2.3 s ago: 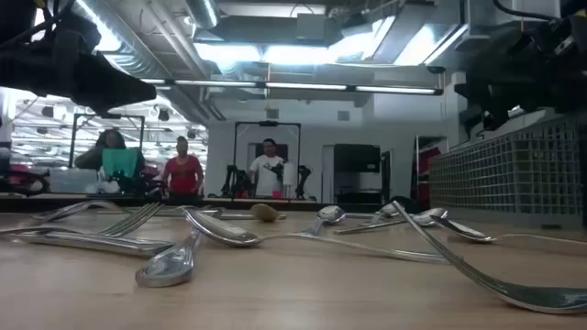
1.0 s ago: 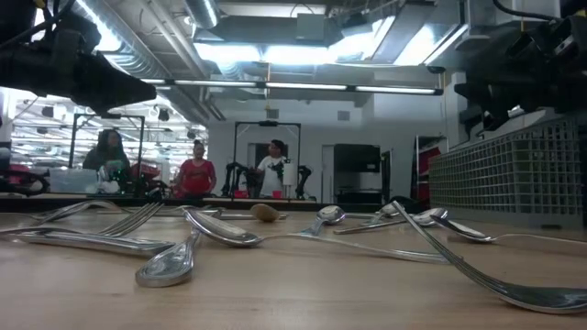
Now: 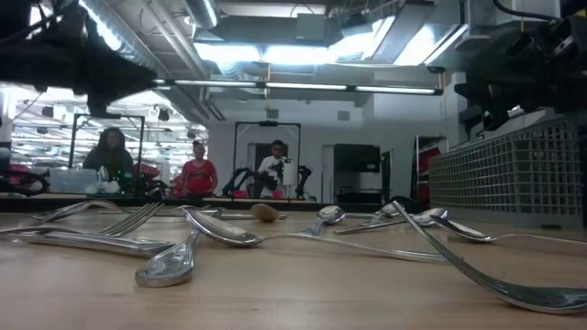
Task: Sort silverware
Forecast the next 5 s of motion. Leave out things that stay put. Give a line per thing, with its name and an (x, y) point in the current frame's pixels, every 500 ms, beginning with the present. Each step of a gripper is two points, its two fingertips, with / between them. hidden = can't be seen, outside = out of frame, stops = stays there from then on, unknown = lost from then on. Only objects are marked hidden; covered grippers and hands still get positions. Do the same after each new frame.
small silver fork: (176, 211) (176, 211) (176, 211) (176, 211) (176, 211) (176, 211) (176, 211) (227, 147) (279, 82) (330, 76) (382, 84)
robot's left gripper: (160, 83)/(160, 76) (172, 77)/(174, 72) (162, 148)/(167, 147) (168, 187)/(173, 189) (169, 211)/(173, 213) (173, 215)/(177, 217) (181, 214)/(182, 214) (255, 150)/(255, 150) (331, 61)/(331, 61) (400, 55)/(400, 55) (422, 72)/(422, 72)
robot's right gripper: (469, 84)/(458, 97) (468, 76)/(458, 90) (471, 60)/(461, 75) (471, 59)/(461, 74) (472, 58)/(461, 73) (472, 58)/(461, 73) (474, 57)/(462, 72) (499, 25)/(479, 44) outside outside outside

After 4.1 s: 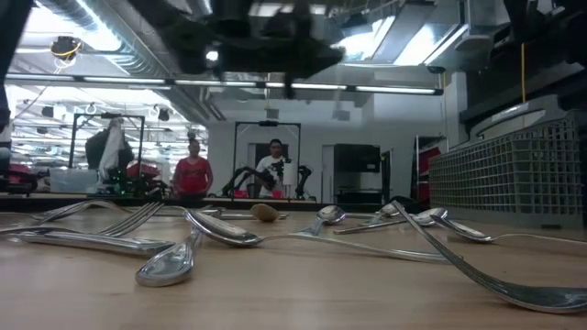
small silver fork: (289, 70) (341, 77) (393, 85) (425, 90) (429, 90) (440, 91) (455, 90) (459, 90) (457, 92) (460, 99) (455, 109)
robot's left gripper: (351, 58)/(351, 58) (407, 58)/(407, 58) (424, 73)/(424, 73) (427, 74)/(427, 74) (429, 74)/(429, 74) (444, 79)/(445, 79) (458, 72)/(458, 72) (468, 66)/(468, 66) (463, 76)/(466, 73) (453, 109)/(460, 97) (450, 110)/(450, 95)
robot's right gripper: outside outside outside outside/(479, 11) (463, 40)/(465, 49) (453, 51)/(455, 52) (455, 57)/(457, 56) (449, 62)/(450, 62) (447, 67)/(447, 67) (448, 65)/(449, 65) (441, 78)/(441, 77)

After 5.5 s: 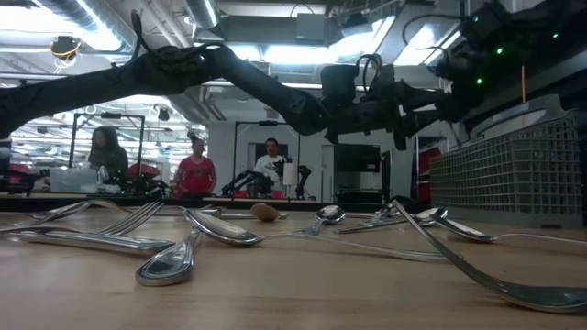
small silver fork: (457, 140) (461, 166) hidden hidden hidden hidden hidden hidden hidden hidden hidden
robot's left gripper: (449, 110)/(449, 95) (449, 109)/(448, 95) (434, 91)/(429, 76) (405, 49)/(398, 37) (384, 20)/(380, 14) (387, 77)/(387, 77) (349, 133)/(349, 133) (335, 140)/(335, 140) (317, 146)/(317, 146) (316, 147)/(316, 147) (321, 145)/(321, 145)
robot's right gripper: (443, 123)/(443, 123) (443, 131)/(445, 129) (445, 133)/(450, 129) (449, 109)/(455, 108) (475, 33)/(473, 44) outside outside/(545, 3) outside/(500, 14) (461, 24)/(450, 42) (557, 26)/(533, 52) outside

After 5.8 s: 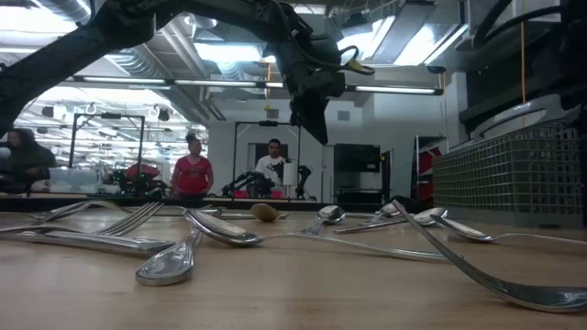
silver fork: hidden hidden hidden hidden hidden hidden (562, 90) (476, 85) (442, 93) (443, 109) (445, 124)
robot's left gripper: (324, 144)/(324, 144) (324, 144)/(324, 144) (324, 144)/(324, 144) (324, 144)/(324, 144) (324, 144)/(324, 144) (322, 122)/(322, 122) (302, 74)/(302, 74) (267, 77)/(267, 77) (244, 112)/(244, 112) (254, 124)/(254, 124) (243, 139)/(243, 139)
robot's right gripper: outside outside outside outside outside outside (581, 69)/(581, 69) (497, 19)/(497, 19) (450, 33)/(450, 33) (463, 58)/(463, 58) (445, 92)/(445, 92)

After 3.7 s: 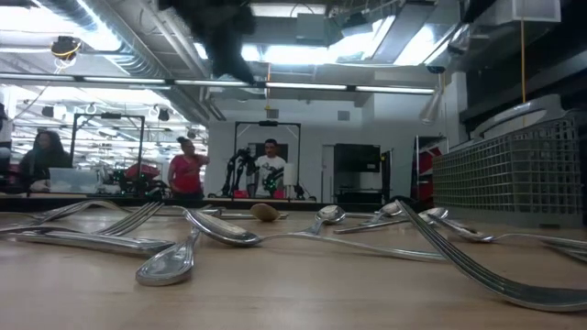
silver fork: (441, 83) (442, 99) (444, 115) (444, 133) (442, 162) (442, 168) stops
robot's left gripper: (252, 88)/(252, 88) (248, 122)/(248, 122) (252, 127)/(252, 127) (235, 148)/(235, 147) (223, 157)/(223, 157) (224, 154)/(224, 154) (227, 151)/(227, 151) (228, 168)/(222, 170) (229, 181)/(219, 187) (224, 200)/(212, 205) (222, 216)/(210, 221)
robot's right gripper: (468, 28)/(468, 28) (461, 41)/(461, 41) (453, 75)/(453, 75) (438, 104)/(438, 103) (437, 111)/(436, 109) (438, 107)/(437, 105) (418, 95)/(418, 93) (383, 78)/(383, 79) (365, 49)/(365, 52) (362, 47)/(362, 51) (359, 45)/(359, 49)

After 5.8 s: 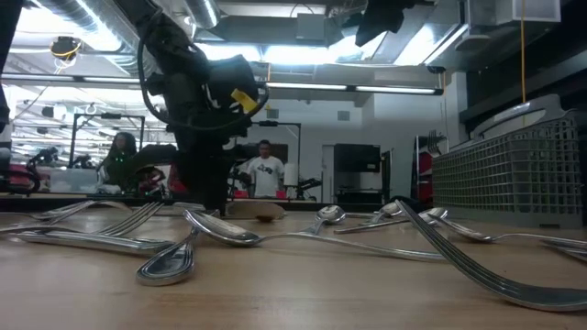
silver table knife: (228, 210) (240, 180) (284, 129) (305, 101) (307, 95) (304, 98) (306, 91) (307, 87) stops
robot's left gripper: (221, 216)/(219, 217) (238, 186)/(236, 186) (301, 123)/(300, 122) (307, 109)/(307, 108) (313, 98)/(313, 98) (306, 108)/(306, 107) (316, 93)/(315, 92) stops
robot's right gripper: (359, 44)/(359, 48) (361, 37)/(361, 42) (360, 42)/(359, 47) (360, 40)/(359, 50) (361, 37)/(359, 51) (370, 29)/(367, 48) (361, 41)/(359, 57) (353, 55)/(352, 64) (349, 58)/(349, 58) (343, 51)/(343, 55) (341, 48)/(341, 55)

